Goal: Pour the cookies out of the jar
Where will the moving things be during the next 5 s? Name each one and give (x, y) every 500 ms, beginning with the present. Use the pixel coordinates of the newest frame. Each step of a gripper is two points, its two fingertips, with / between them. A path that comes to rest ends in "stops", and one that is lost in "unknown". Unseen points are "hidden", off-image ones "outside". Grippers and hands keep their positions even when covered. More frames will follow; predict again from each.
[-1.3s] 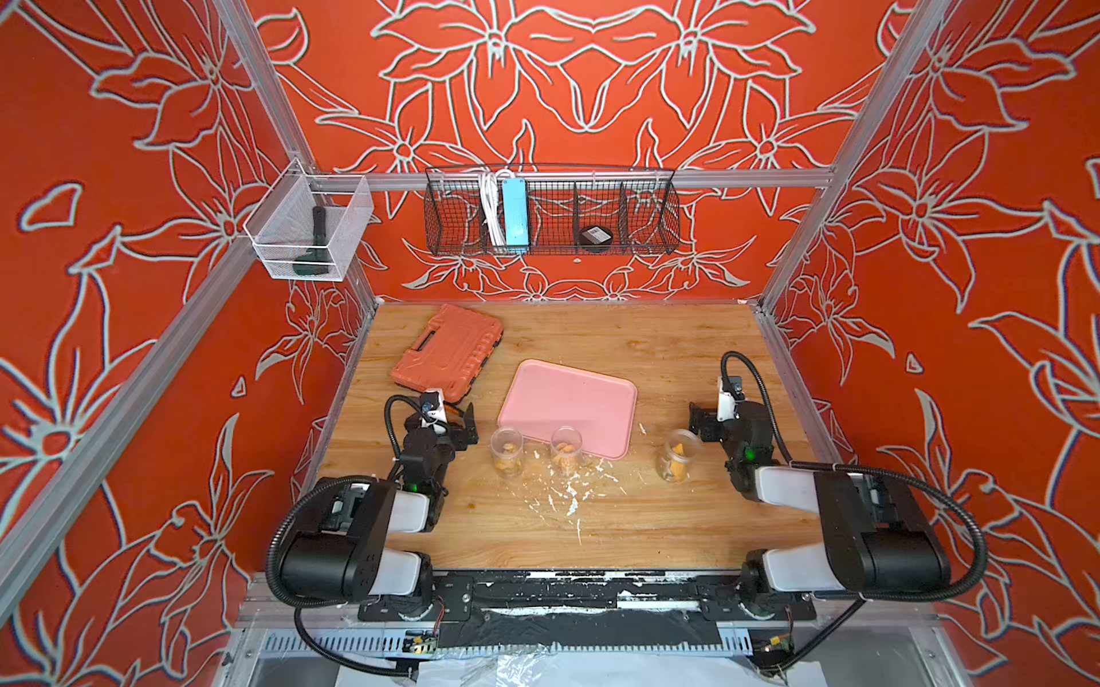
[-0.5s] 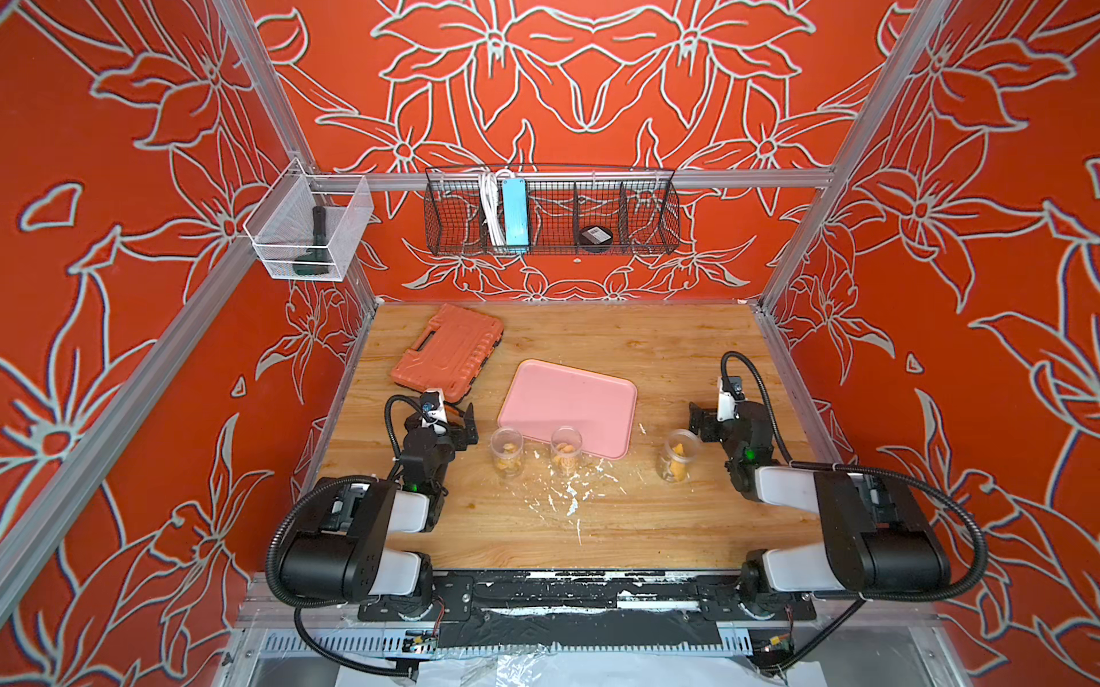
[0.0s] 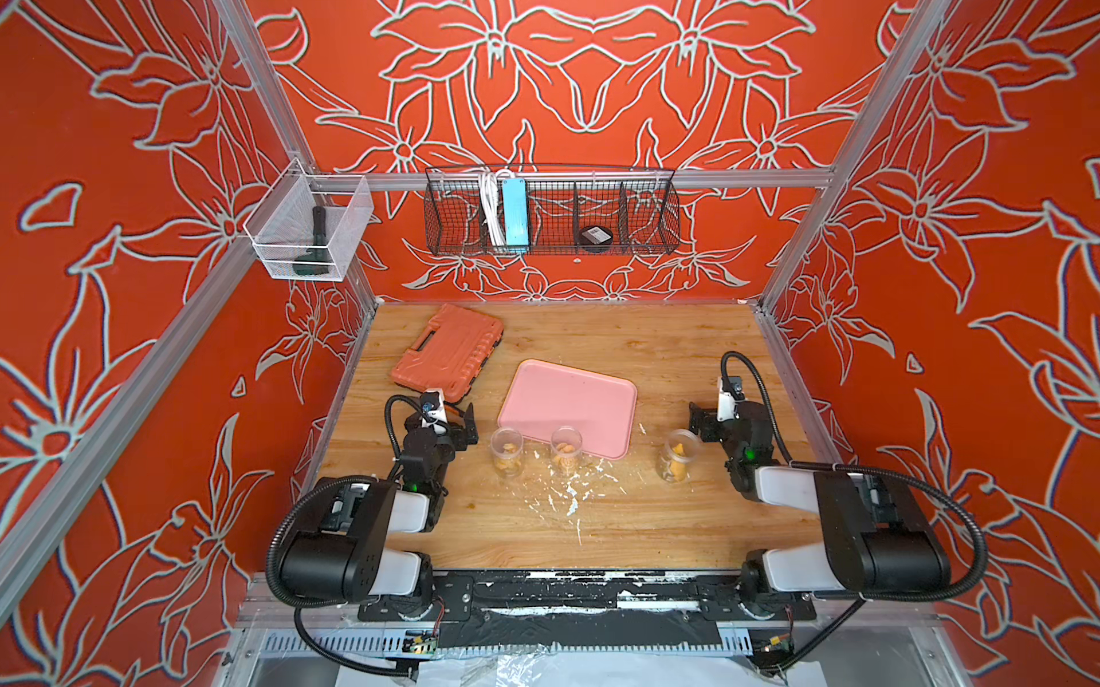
robot's left gripper: (429, 406)/(471, 405) (429, 406)/(471, 405) (429, 406)/(471, 405) (429, 406)/(471, 405) (424, 384)/(466, 380) (442, 372)/(481, 361) (487, 412)/(521, 415) (480, 414)/(516, 421) stops
robot's right gripper: (691, 404)/(732, 402) (691, 404)/(732, 402) (691, 404)/(732, 402) (691, 404)/(732, 402) (705, 374)/(749, 379) (690, 367)/(725, 379) (649, 424)/(687, 426) (663, 438)/(707, 439) (658, 446)/(701, 445) stops

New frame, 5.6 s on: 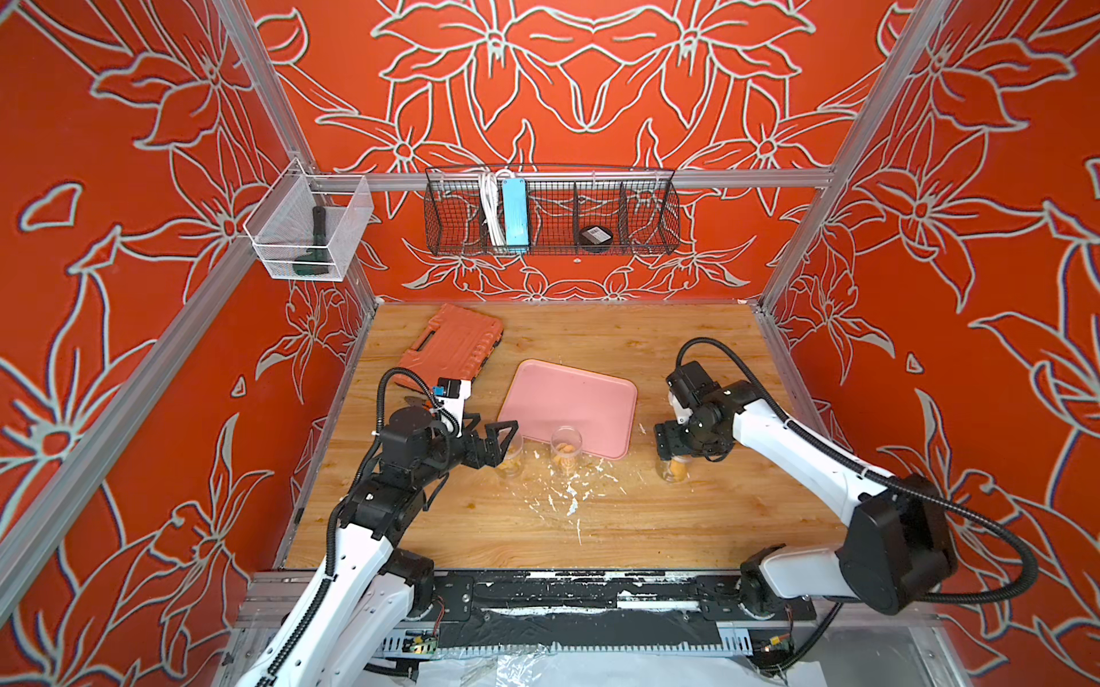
clear plastic jar: (677, 457) (677, 457) (674, 455) (646, 431) (608, 400) (598, 398) (588, 412) stops
clear jar lid: (682, 443) (682, 443) (680, 442) (663, 423) (639, 397) (631, 393) (621, 407) stops
brown star cookie: (672, 469) (672, 469) (667, 465) (633, 436) (591, 404) (579, 400) (566, 417) stops
orange cookie: (677, 453) (677, 453) (674, 456) (646, 436) (610, 410) (600, 409) (586, 424) (582, 429) stops
orange cookie: (677, 465) (677, 465) (673, 464) (642, 441) (603, 412) (593, 410) (579, 428) (576, 432) stops
robot's left gripper: (481, 417)/(516, 425) (481, 417)/(516, 425) (481, 417)/(516, 425) (495, 419)/(524, 422) (525, 422)/(536, 422) (553, 427)/(554, 428) (571, 423)/(569, 423) stops
robot's right gripper: (660, 452)/(699, 448) (664, 454)/(695, 451) (664, 453)/(694, 450) (641, 421)/(667, 424) (620, 393)/(629, 401) (615, 390)/(616, 398) (600, 406)/(601, 412) (594, 411)/(595, 416) (593, 413)/(595, 418) (608, 410)/(611, 417) (607, 411)/(608, 418)

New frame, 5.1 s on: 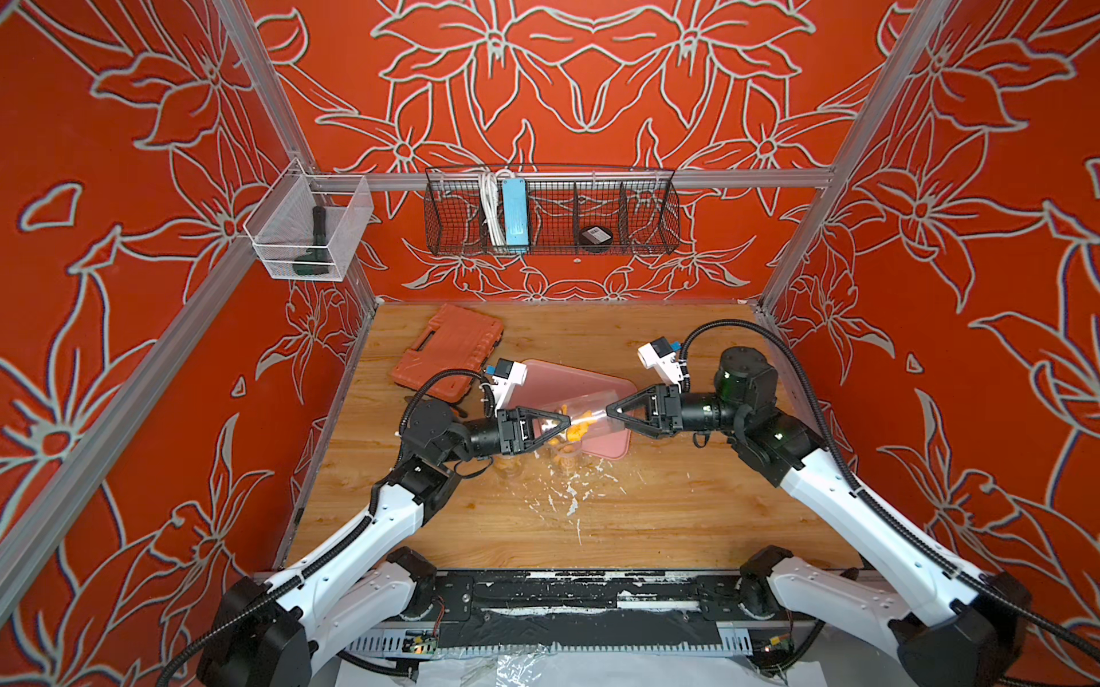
robot's right gripper: (607, 411)/(608, 418) (607, 422)/(608, 424) (604, 422)/(606, 418) (605, 425)/(606, 410) (605, 433)/(606, 403) (616, 403)/(628, 381) (618, 399)/(621, 418) (601, 412)/(602, 432) (600, 411)/(599, 429) (599, 415)/(599, 427) (600, 422)/(599, 413)

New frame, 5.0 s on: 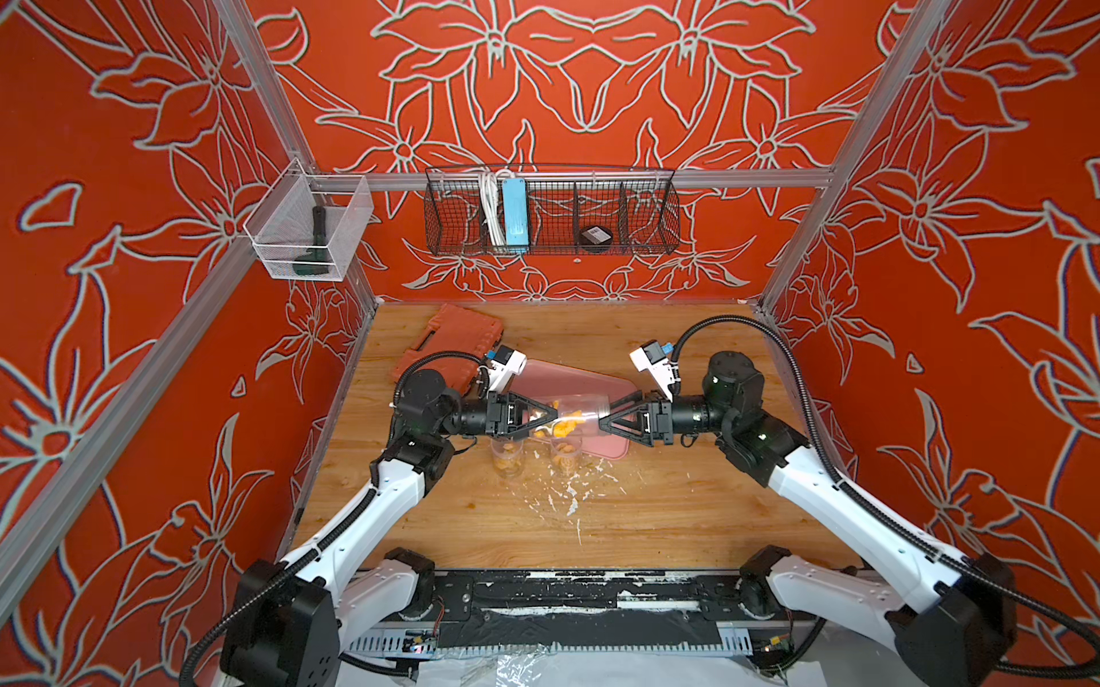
clear plastic jar: (572, 416) (574, 416) (576, 421) (581, 426) (578, 418) (577, 417) (579, 409) (577, 400) (573, 391) (567, 386) (559, 390)
clear jar lid: (605, 416) (608, 416) (610, 421) (617, 426) (625, 413) (648, 393) (672, 428) (676, 445) (674, 455) stops
brown star cookie: (548, 421) (548, 421) (552, 426) (557, 431) (554, 423) (553, 423) (558, 414) (556, 405) (553, 396) (548, 392) (542, 396)
orange cookie: (566, 428) (567, 428) (569, 433) (574, 438) (574, 430) (574, 429) (578, 418) (575, 408) (570, 400) (564, 395) (558, 399)
orange cookie: (560, 429) (560, 431) (562, 435) (567, 439) (566, 432) (566, 431) (568, 421) (566, 411) (563, 401) (557, 395) (551, 399)
robot's left gripper: (557, 423)/(555, 417) (558, 422)/(556, 417) (559, 426)/(558, 419) (564, 430)/(563, 423) (560, 425)/(560, 417) (560, 425)/(560, 417) (563, 416)/(563, 408) (565, 402)/(568, 393) (556, 394)/(559, 384) (551, 391)/(557, 379) (543, 397)/(553, 386)
robot's right gripper: (600, 422)/(599, 413) (602, 437)/(598, 403) (605, 441)/(604, 402) (611, 444)/(612, 405) (618, 433)/(623, 395) (629, 402)/(647, 377) (663, 425)/(692, 427) (664, 457)/(692, 462) stops

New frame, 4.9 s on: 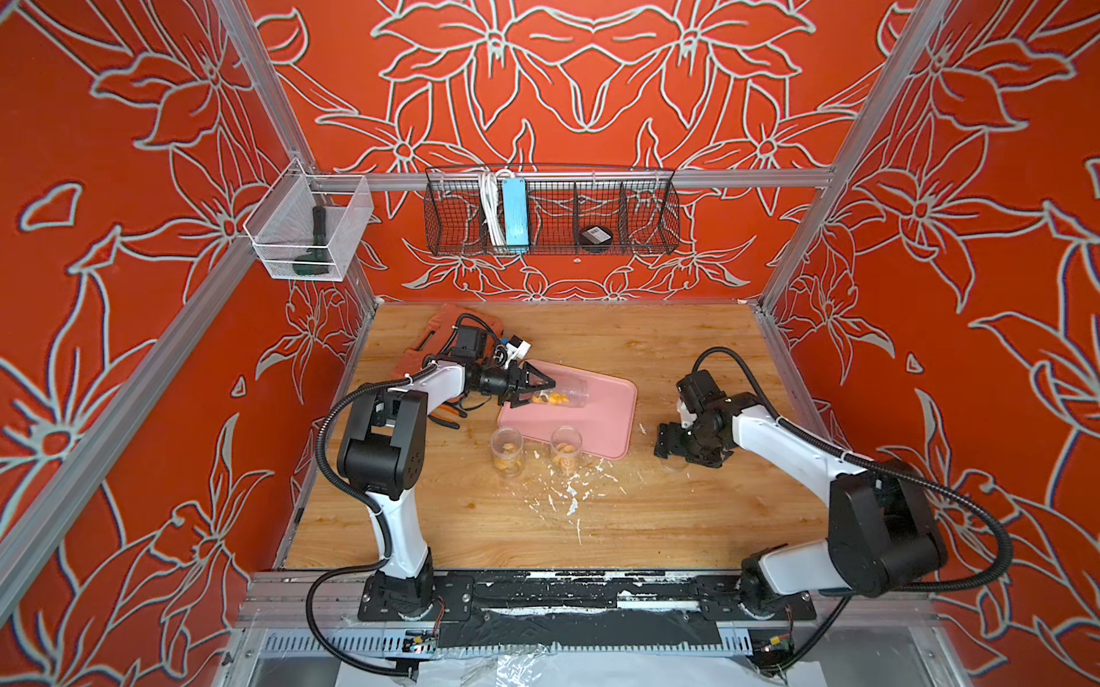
clear plastic jar: (560, 390) (548, 391) (545, 387) (548, 382) (547, 380) (545, 380) (551, 368) (558, 379) (570, 395) (578, 405) (580, 405)
brown star cookie: (543, 395) (537, 398) (548, 396) (553, 392) (549, 415) stops
orange cookie: (559, 398) (558, 404) (580, 405) stops
orange cookie: (552, 398) (549, 402) (554, 398) (562, 393) (575, 386) stops
robot's left gripper: (545, 396)/(553, 384) (535, 399)/(548, 389) (534, 392)/(551, 385) (537, 385)/(556, 382) (532, 384)/(552, 381) (530, 385)/(550, 381) (531, 370)/(546, 364) (542, 389)/(548, 381) (553, 402)/(555, 398) (562, 410)/(563, 407) (565, 411)/(565, 408)
robot's right gripper: (656, 452)/(692, 460) (652, 451)/(694, 460) (655, 450)/(697, 459) (653, 447)/(695, 456) (650, 446)/(691, 454) (651, 437)/(691, 446) (643, 420)/(676, 428) (634, 400)/(652, 411) (625, 388)/(628, 404) (599, 397)/(600, 412) (596, 394)/(595, 409)

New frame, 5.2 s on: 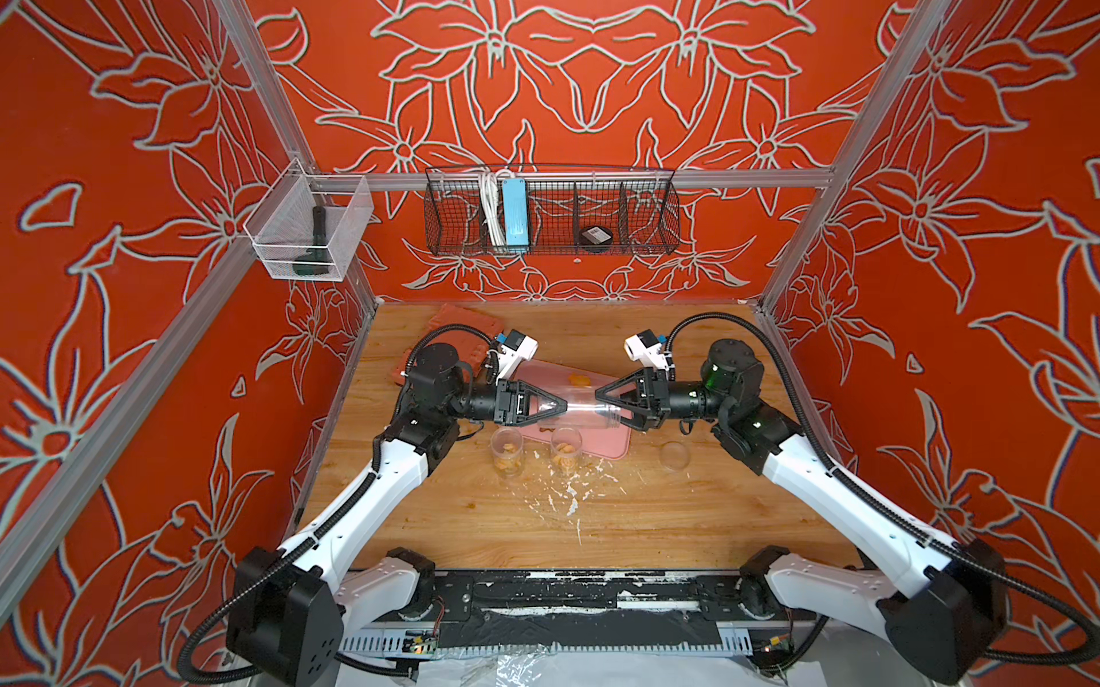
clear plastic jar: (581, 405) (581, 405) (595, 396) (621, 384) (669, 383) (691, 395) (687, 400) stops
robot's left gripper: (565, 411)/(565, 408) (565, 411)/(565, 408) (563, 409)/(564, 405) (520, 393)/(537, 389) (475, 410)/(510, 412) (469, 422)/(506, 425) stops
robot's right gripper: (596, 396)/(595, 410) (596, 399)/(595, 412) (595, 400)/(595, 413) (635, 367)/(643, 383) (668, 373)/(695, 380) (679, 390)/(708, 390) (675, 394)/(706, 393) (674, 388)/(713, 386) (591, 415)/(631, 401) (557, 466)/(594, 439) (550, 463)/(583, 437)

